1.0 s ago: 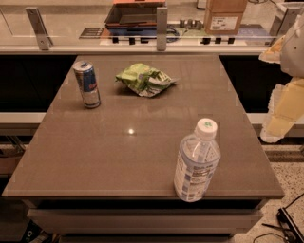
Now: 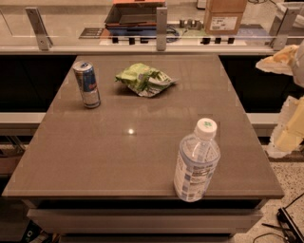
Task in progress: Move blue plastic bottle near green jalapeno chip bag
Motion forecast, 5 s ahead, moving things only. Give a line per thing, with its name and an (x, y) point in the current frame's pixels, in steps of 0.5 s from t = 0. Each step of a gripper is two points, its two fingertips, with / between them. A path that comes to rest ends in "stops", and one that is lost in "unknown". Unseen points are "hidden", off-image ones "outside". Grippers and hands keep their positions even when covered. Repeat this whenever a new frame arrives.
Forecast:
clear plastic water bottle: (197, 162) (197, 162) (197, 162) (197, 162) (197, 162) (197, 162) (197, 162) (195, 158) (192, 155) (193, 152) (194, 128)
white gripper with yellow fingers: (257, 65)/(272, 153) (249, 77)/(264, 166) (241, 89)/(257, 179) (227, 94)/(241, 187) (214, 100)/(225, 194) (200, 108)/(208, 196) (189, 120)/(194, 192) (188, 126)/(189, 182) (186, 133)/(184, 173) (186, 128)/(183, 172) (187, 106)/(183, 145)

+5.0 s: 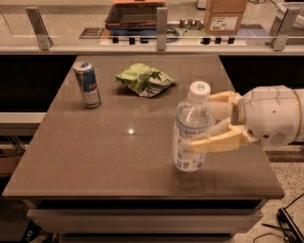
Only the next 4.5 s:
clear plastic water bottle: (194, 128) (203, 84) (211, 50) (210, 49) (209, 52) (205, 56) (201, 61) (198, 66) (196, 67) (196, 66)
white gripper with yellow fingers: (187, 106)/(183, 145) (197, 67)/(189, 101) (205, 37)/(196, 65) (205, 37)/(196, 59) (205, 42)/(196, 57) (202, 47)/(193, 60) (199, 51)/(191, 64) (196, 56)/(188, 68) (194, 57)/(186, 70) (193, 56)/(185, 68)

